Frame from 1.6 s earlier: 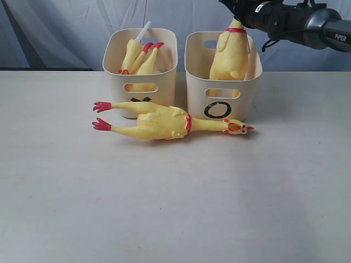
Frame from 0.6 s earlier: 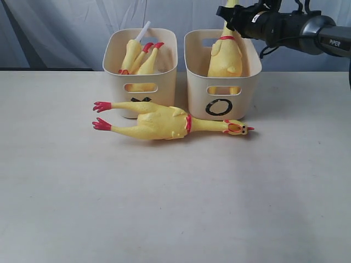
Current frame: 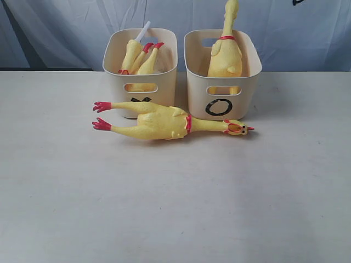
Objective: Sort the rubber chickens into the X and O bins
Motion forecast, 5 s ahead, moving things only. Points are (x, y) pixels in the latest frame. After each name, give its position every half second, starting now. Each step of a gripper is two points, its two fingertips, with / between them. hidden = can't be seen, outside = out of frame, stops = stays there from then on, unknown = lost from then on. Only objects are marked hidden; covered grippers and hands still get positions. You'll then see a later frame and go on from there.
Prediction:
robot's right gripper: outside (226, 6)/(247, 4) (221, 86)/(232, 75) (217, 138)/(221, 118) (206, 136)/(209, 115) (207, 137)/(211, 117) (208, 138)/(211, 118) (208, 136)/(212, 117) (200, 137)/(205, 117) (211, 134)/(216, 115) (212, 134)/(215, 121)

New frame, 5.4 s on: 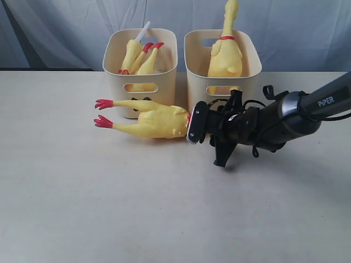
yellow rubber chicken: (167, 121) (169, 121) (164, 122) (134, 102) (150, 50) (173, 7) (217, 4) (239, 4) (231, 26) (213, 36) (208, 45)
robot's right gripper: (213, 140)/(218, 120) (217, 133)/(220, 122) (212, 132)/(213, 125) (190, 116)/(192, 111) (187, 72)/(191, 67) (211, 50)/(216, 46) (250, 42)/(255, 39) (272, 48)/(278, 46) (259, 66)/(265, 65) (221, 66)/(227, 66) (212, 71)/(217, 71)

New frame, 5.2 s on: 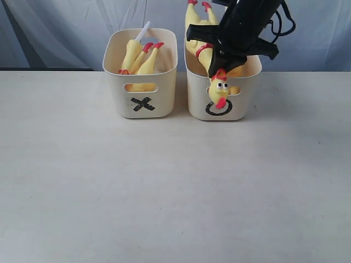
yellow rubber chicken: (207, 48) (206, 56) (205, 61) stops
robot's right gripper: (210, 74)/(215, 75) (208, 81)/(213, 82) (193, 76)/(216, 83) (197, 63)/(221, 70) (216, 55)/(237, 56) outside outside outside outside outside outside

